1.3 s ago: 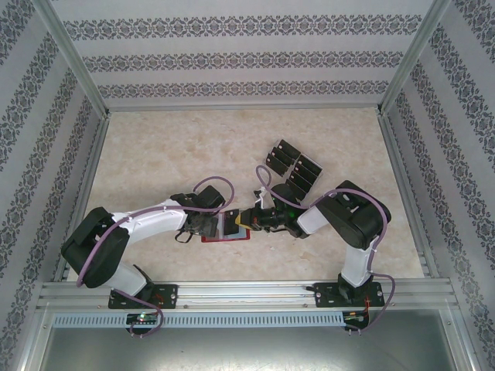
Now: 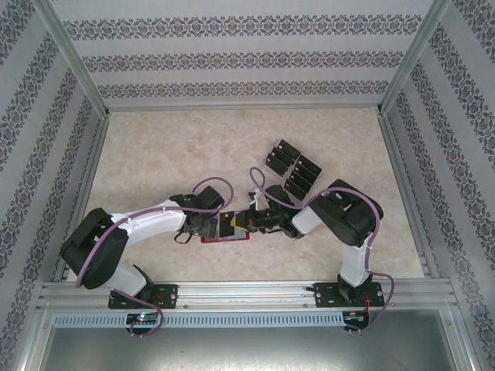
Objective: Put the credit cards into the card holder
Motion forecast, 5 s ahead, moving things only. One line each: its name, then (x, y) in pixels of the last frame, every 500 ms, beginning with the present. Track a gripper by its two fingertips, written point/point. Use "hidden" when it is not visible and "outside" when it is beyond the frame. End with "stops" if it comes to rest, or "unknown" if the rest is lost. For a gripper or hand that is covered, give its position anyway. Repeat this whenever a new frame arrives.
robot's left gripper: (187, 225)/(208, 229) (187, 225)/(208, 230) (187, 225)/(208, 230) (187, 225)/(208, 230) (187, 225)/(208, 230) (187, 225)/(208, 230) (187, 225)/(208, 229) (187, 220)/(209, 224) (200, 210)/(223, 214) (212, 215)/(234, 220) (214, 218)/(236, 223)
robot's right gripper: (232, 224)/(232, 224) (234, 223)/(234, 223) (235, 223)/(235, 223) (232, 225)/(232, 225) (230, 226)/(231, 226) (228, 224)/(231, 225) (226, 221)/(236, 225) (230, 215)/(240, 218) (250, 218)/(252, 218) (251, 220)/(253, 220) (252, 221)/(252, 221)

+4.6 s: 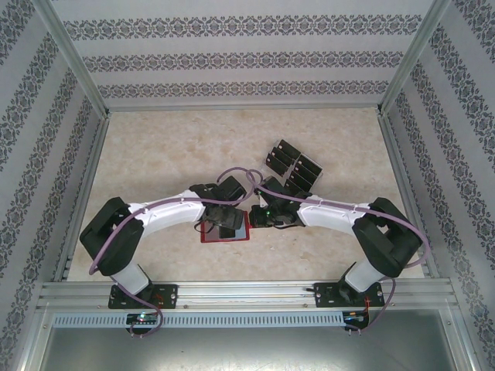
red card holder: (225, 226) (224, 227) (224, 227) (221, 229) (219, 229) stops
black credit card: (227, 226) (225, 226) (223, 226) (219, 228) (216, 229) (216, 230) (215, 230) (214, 230) (210, 231) (207, 231) (204, 233)
robot's left gripper: (213, 216)/(235, 221) (214, 218)/(236, 224) (210, 219)/(232, 224) (206, 220)/(228, 226) (202, 221)/(225, 226) (197, 222)/(219, 228) (197, 218)/(220, 223) (202, 218)/(225, 223) (196, 221)/(219, 226) (191, 222)/(214, 226) (187, 223)/(210, 227)

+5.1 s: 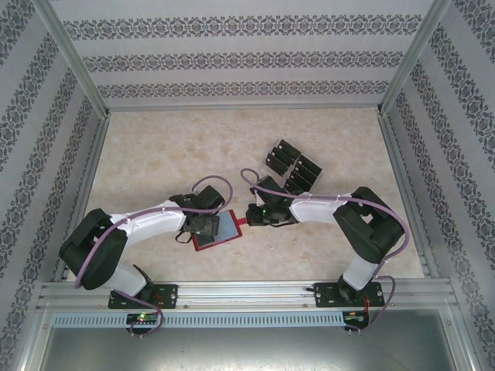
red card holder: (216, 230) (218, 229) (234, 217) stops
black credit card: (204, 233) (206, 231) (223, 217) stops
robot's left gripper: (187, 223)/(210, 227) (187, 218)/(214, 220) (188, 221)/(214, 221) (191, 217)/(217, 217) (190, 217)/(216, 218) (190, 218)/(216, 219) (190, 218)/(216, 219) (190, 218)/(216, 219) (181, 208)/(208, 206) (168, 205)/(195, 200) (185, 210)/(211, 207)
robot's right gripper: (250, 220)/(250, 220) (251, 219)/(252, 219) (269, 216)/(269, 216) (253, 209)/(264, 210) (250, 215)/(260, 216) (248, 218)/(258, 218) (246, 218)/(255, 218) (242, 216)/(252, 216) (225, 209)/(235, 209) (213, 214)/(223, 213) (239, 176)/(249, 177)

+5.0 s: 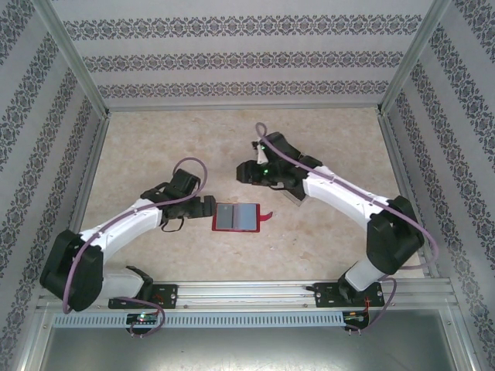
black credit card: (295, 189) (292, 189) (290, 188) (288, 188) (287, 185) (283, 181) (264, 185) (239, 208) (238, 209) (239, 212) (239, 215)
robot's left gripper: (184, 210)/(211, 207) (195, 214)/(222, 215) (195, 214)/(222, 215) (196, 214)/(223, 216) (197, 214)/(223, 216) (196, 213)/(223, 214) (195, 211)/(222, 214) (193, 215)/(219, 218) stops
robot's right gripper: (238, 176)/(248, 177) (282, 186)/(292, 184) (294, 192)/(303, 189) (294, 191)/(301, 188) (296, 189)/(296, 189) (295, 181)/(295, 180) (270, 187)/(270, 187) (241, 210)/(241, 210) (242, 211)/(242, 211) (244, 215)/(244, 215) (243, 216)/(243, 216)

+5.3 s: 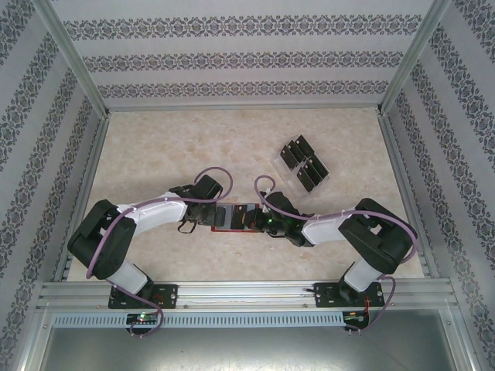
black credit card: (239, 216) (238, 217) (236, 216) (233, 216) (231, 216) (231, 216) (231, 216) (230, 216) (228, 217) (225, 217) (224, 217)
robot's left gripper: (191, 215)/(218, 219) (191, 215)/(218, 219) (192, 215)/(218, 219) (192, 215)/(218, 219) (192, 215)/(218, 219) (192, 214)/(218, 217) (208, 210)/(234, 215) (214, 212)/(239, 217) (212, 212)/(237, 217) (205, 213)/(231, 218) (203, 212)/(229, 216)

